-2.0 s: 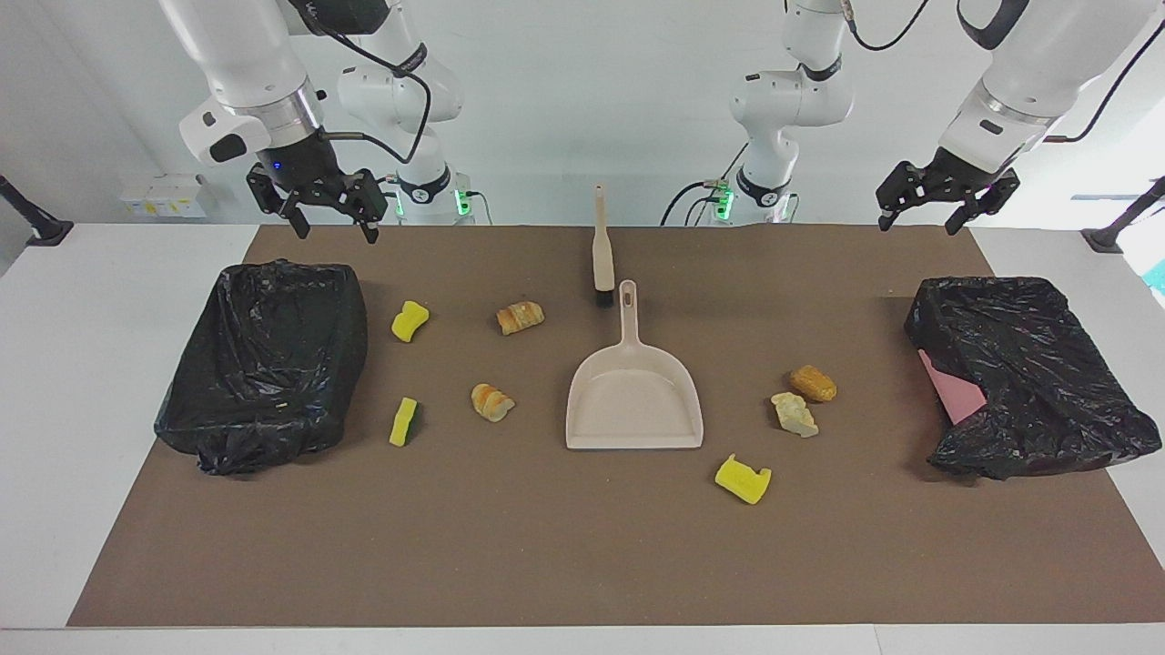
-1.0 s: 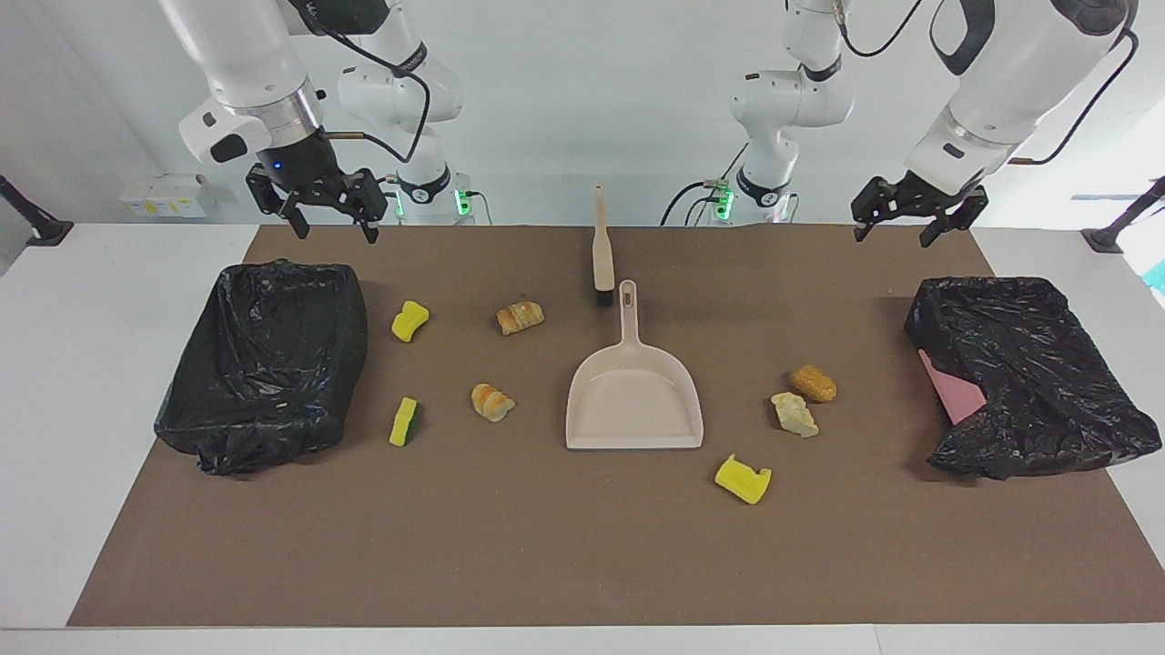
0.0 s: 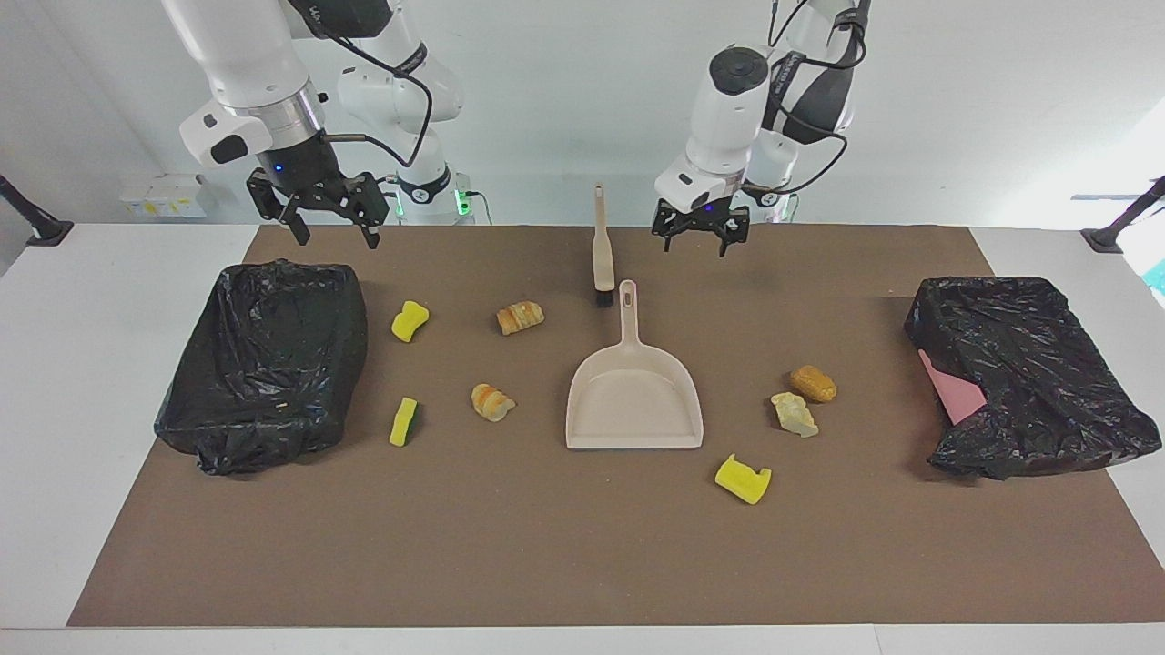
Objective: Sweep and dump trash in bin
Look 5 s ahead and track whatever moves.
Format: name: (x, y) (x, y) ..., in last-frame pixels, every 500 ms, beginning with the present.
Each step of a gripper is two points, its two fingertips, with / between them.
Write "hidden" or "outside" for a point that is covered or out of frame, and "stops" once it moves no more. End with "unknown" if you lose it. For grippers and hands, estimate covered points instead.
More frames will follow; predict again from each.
beige dustpan: (633, 388) (633, 388) (633, 388) (633, 388) (633, 388) (633, 388) (629, 387) (617, 402) (607, 415) (599, 411) (584, 414)
beige hand brush: (603, 255) (603, 255) (603, 255) hidden hidden hidden (666, 246) (688, 260) (738, 291) (797, 325) (841, 354)
robot's left gripper: (668, 249)/(718, 254) (598, 231)/(642, 236) (577, 218)/(618, 223) (581, 231)/(615, 233) (595, 233)/(606, 233) (611, 222)/(622, 222) (640, 216)/(651, 216) (675, 239)/(687, 237) (718, 262)/(731, 260) (774, 301)/(787, 299) (831, 325)/(844, 323)
robot's right gripper: (308, 241)/(372, 245) (368, 280)/(433, 280) (474, 321)/(534, 323) (556, 333)/(610, 336) (596, 337)/(645, 339) (598, 321)/(645, 323) (613, 321)/(631, 322) (608, 329)/(625, 329) (557, 350)/(574, 344) (516, 366)/(527, 353) (506, 396)/(512, 379)

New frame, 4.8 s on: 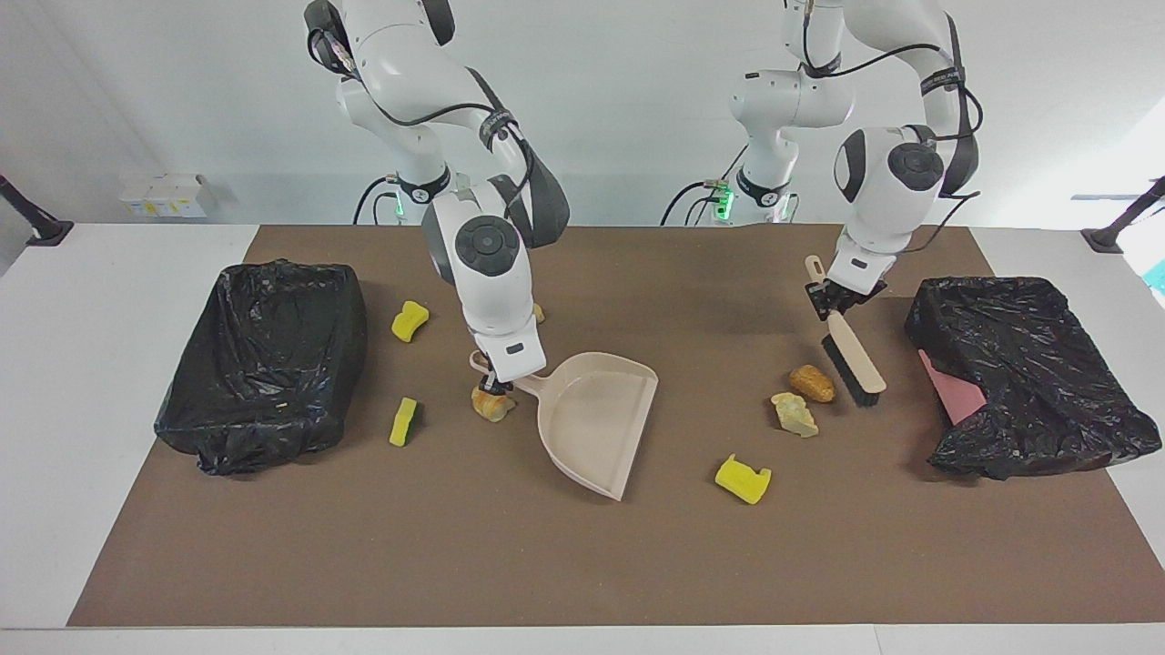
beige hand brush: (848, 344) (828, 375) (764, 391) (671, 371) (672, 372) (757, 411) (767, 427) (734, 418) (669, 383) (647, 363) (684, 357)
brown bread roll: (814, 382) (803, 384) (735, 380) (648, 359) (630, 359) (630, 360) (630, 360) (630, 362) (620, 364) (599, 365) (590, 366)
pale bread chunk: (794, 413) (792, 413) (727, 424) (641, 419) (616, 418) (613, 418) (613, 418) (613, 420) (602, 421) (588, 418) (582, 419)
large yellow-green sponge piece: (743, 479) (743, 479) (743, 479) (743, 479) (743, 479) (743, 479) (725, 472) (690, 458) (643, 440) (626, 435) (617, 439)
robot's left gripper: (822, 318)/(835, 316) (805, 348)/(818, 347) (745, 363)/(758, 363) (654, 341)/(666, 342) (644, 335)/(658, 336) (743, 378)/(757, 378) (783, 410)/(797, 413) (748, 389)/(761, 396) (680, 349)/(692, 357) (645, 325)/(657, 332) (692, 328)/(706, 333)

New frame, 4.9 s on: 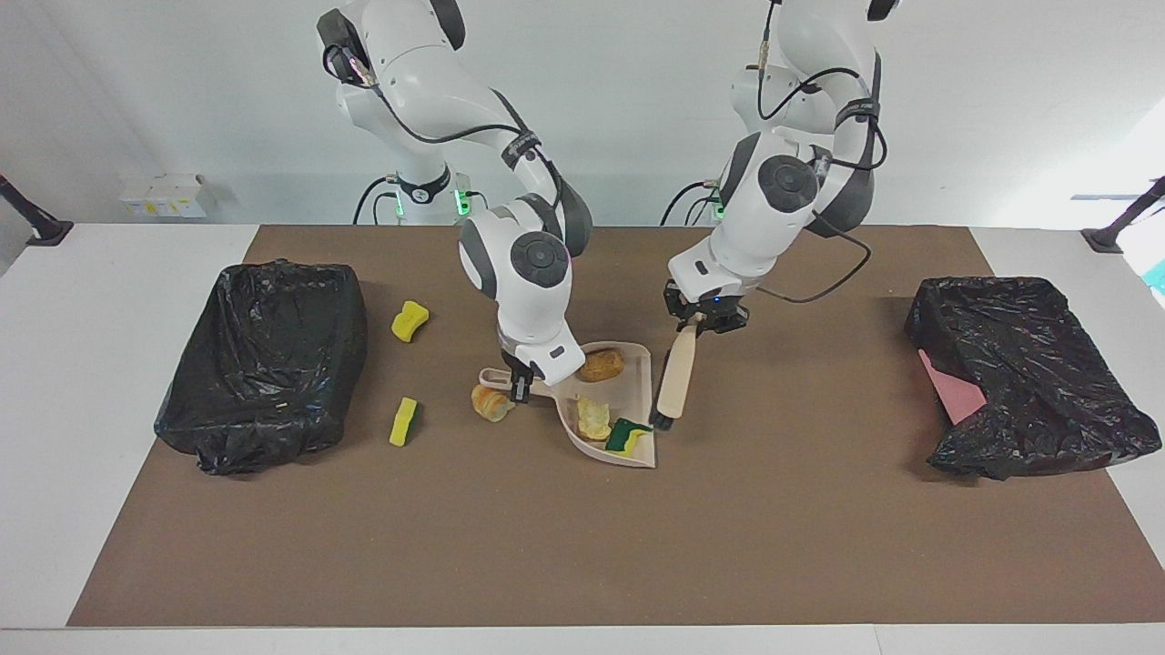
beige dustpan: (593, 400) (543, 405) (437, 358) (317, 322) (247, 308) (225, 304) (216, 292) (194, 268) (230, 291) (344, 344) (465, 400)
beige hand brush: (679, 362) (703, 338) (671, 295) (653, 276) stops
brown bread roll: (599, 366) (555, 367) (453, 319) (340, 285) (278, 278) (281, 283) (314, 290) (326, 293) stops
pale bread chunk: (593, 418) (537, 422) (432, 373) (310, 333) (246, 320) (266, 320) (306, 322) stops
large yellow-green sponge piece: (628, 437) (573, 446) (468, 396) (344, 355) (277, 344) (267, 348) (271, 354) (265, 368) (268, 380) stops
robot's left gripper: (681, 329)/(694, 335) (696, 308)/(709, 309) (655, 271)/(668, 270) (632, 248)/(644, 247) (630, 251)/(644, 249) (634, 280)/(676, 271) (682, 332)/(729, 327) (754, 359)/(805, 355) (767, 346)/(821, 344) (806, 329)/(864, 327) (880, 300)/(941, 299)
robot's right gripper: (519, 397)/(521, 381) (467, 398)/(472, 382) (345, 351)/(352, 333) (217, 298)/(226, 282) (141, 290)/(152, 275) (129, 272)/(139, 257) (140, 238)/(152, 224) (102, 204)/(116, 191) (128, 227)/(142, 214) (247, 278)/(262, 265) (406, 332)/(425, 323)

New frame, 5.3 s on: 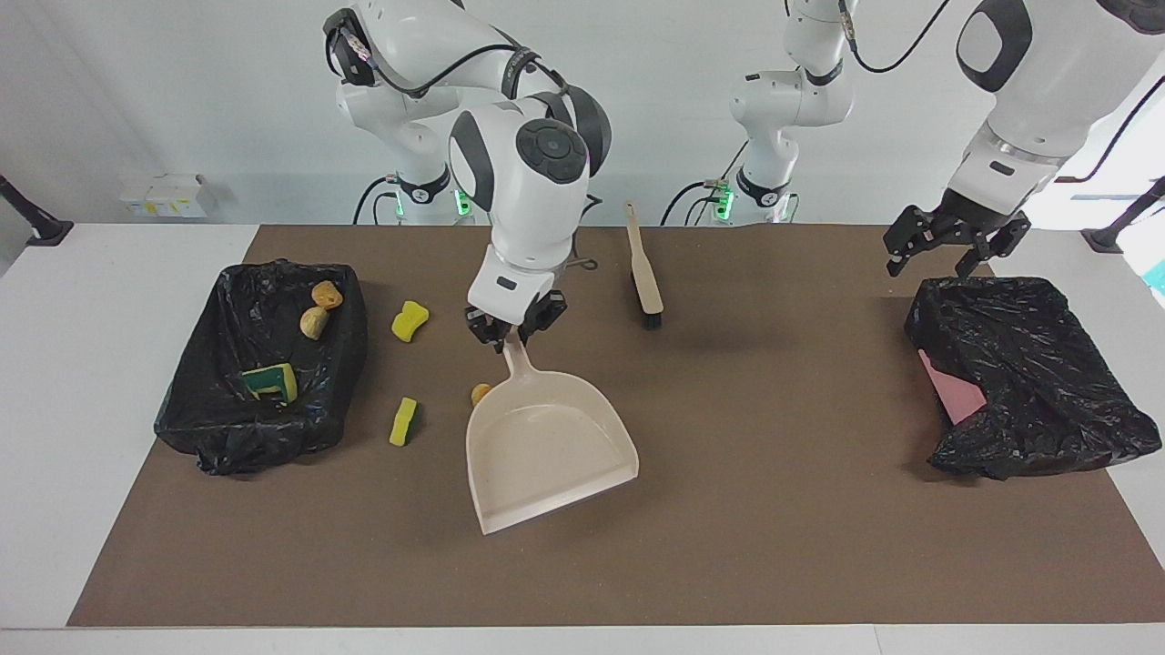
beige dustpan: (544, 437) (613, 451) (651, 455) (657, 448) (655, 446) (655, 446) (655, 446) (655, 446) (655, 446) (657, 447) (666, 450)
robot's left gripper: (895, 272)/(959, 273) (894, 254)/(958, 256) (878, 240)/(939, 243) (872, 236)/(933, 240) (872, 236)/(934, 240) (839, 264)/(900, 272) (760, 308)/(818, 321) (681, 346)/(736, 354) (630, 366)/(681, 369) (633, 375)/(670, 376) (649, 378)/(665, 378)
robot's right gripper: (497, 349)/(517, 344) (589, 368)/(607, 368) (633, 376)/(652, 376) (642, 373)/(660, 372) (640, 363)/(671, 363) (615, 289)/(667, 286) (613, 212)/(661, 206) (611, 214)/(654, 206) (617, 233)/(658, 224) (621, 234)/(646, 229) (629, 231)/(640, 229)

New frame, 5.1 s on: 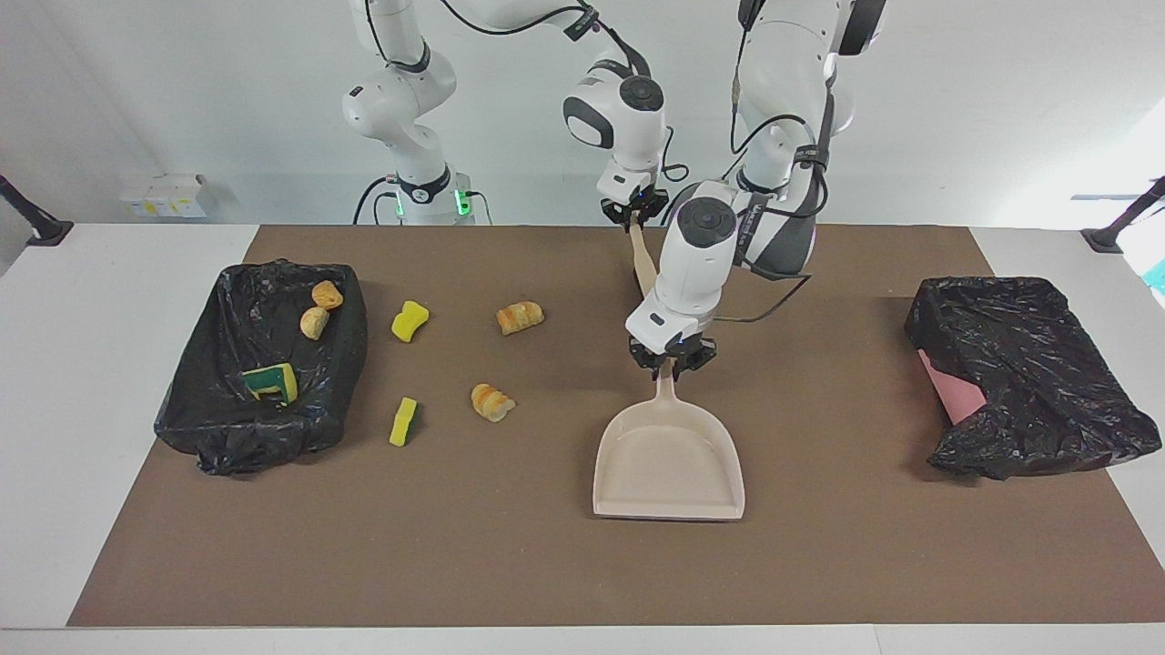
beige dustpan: (668, 451) (726, 430) (748, 399) (736, 381) (723, 363) (672, 341) (639, 325) (620, 320) (618, 330) (626, 346) (631, 352)
beige hand brush: (644, 269) (587, 249) (491, 249) (443, 262) (395, 274) (424, 294) (476, 310) (549, 304) (562, 304) (501, 342) (422, 390)
yellow sponge piece: (410, 320) (410, 320) (410, 320) (410, 320) (410, 320) (429, 322) (485, 341) (565, 332) (603, 335) (609, 352) (617, 358)
striped pastry piece: (521, 317) (521, 317) (521, 317) (521, 317) (521, 317) (521, 317) (521, 317) (575, 301) (600, 307) (605, 322) (610, 327)
robot's left gripper: (657, 377)/(674, 378) (731, 352)/(749, 357) (795, 327)/(811, 339) (812, 327)/(825, 340) (788, 327)/(794, 341) (737, 320)/(740, 334) (694, 301)/(697, 314) (675, 294)/(678, 306) (674, 304)/(678, 316) (688, 318)/(693, 329) (690, 314)/(697, 326)
robot's right gripper: (628, 231)/(640, 229) (584, 208)/(597, 208) (499, 202)/(512, 206) (436, 222)/(448, 228) (416, 228)/(428, 234) (437, 246)/(448, 250) (490, 260)/(502, 264) (550, 256)/(562, 257) (567, 244)/(580, 243) (485, 293)/(499, 292) (392, 334)/(407, 334)

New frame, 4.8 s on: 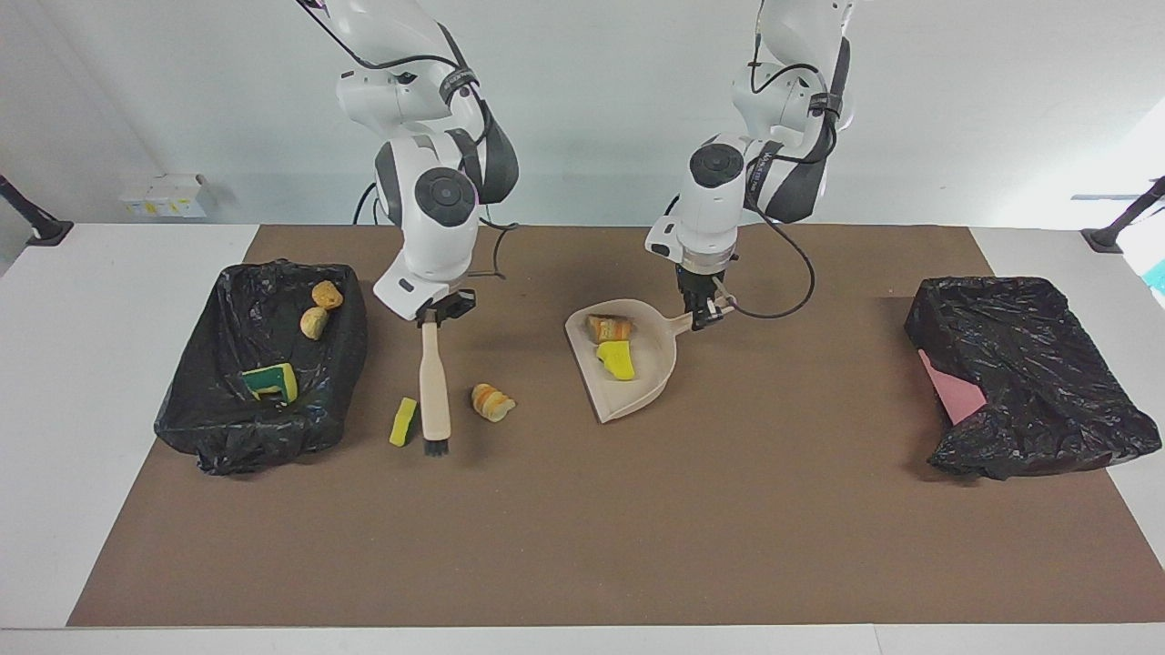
beige dustpan: (630, 353) (632, 350) (633, 349) (633, 349) (630, 353) (633, 360) (651, 364) (707, 364) (791, 351) (878, 338) (963, 327)
beige hand brush: (433, 382) (400, 406) (434, 399) (520, 368) (582, 336) (551, 316) (542, 259) (564, 241) (593, 251) (606, 261) (606, 264)
yellow sponge piece: (615, 358) (619, 357) (621, 357) (621, 357) (642, 344) (646, 356) (665, 361) (722, 362) (801, 351) (887, 339) (970, 327)
narrow yellow-green sponge piece: (406, 420) (410, 420) (458, 404) (542, 374) (599, 334) (599, 357) (617, 360) (673, 357) (755, 342) (841, 329) (923, 318)
striped pastry piece: (610, 327) (610, 326) (610, 326) (610, 326) (613, 324) (617, 334) (635, 335) (689, 332) (765, 319) (846, 306) (927, 297)
small croissant piece: (492, 402) (492, 402) (515, 401) (558, 399) (620, 363) (623, 379) (641, 384) (697, 384) (776, 374) (861, 361) (945, 347)
robot's left gripper: (690, 317)/(696, 329) (690, 307)/(698, 319) (689, 306)/(697, 317) (688, 308)/(696, 319) (686, 314)/(693, 326) (693, 328)/(700, 340) (710, 335)/(717, 348) (770, 335)/(778, 350) (861, 322)/(871, 337) (948, 316)/(959, 331) (1034, 298)/(1046, 312)
robot's right gripper: (420, 324)/(435, 324) (375, 347)/(390, 348) (417, 351)/(432, 351) (501, 319)/(514, 317) (554, 288)/(566, 284) (528, 271)/(542, 268) (518, 207)/(531, 204) (540, 197)/(553, 195) (580, 207)/(592, 206) (592, 219)/(603, 219) (599, 219)/(611, 219)

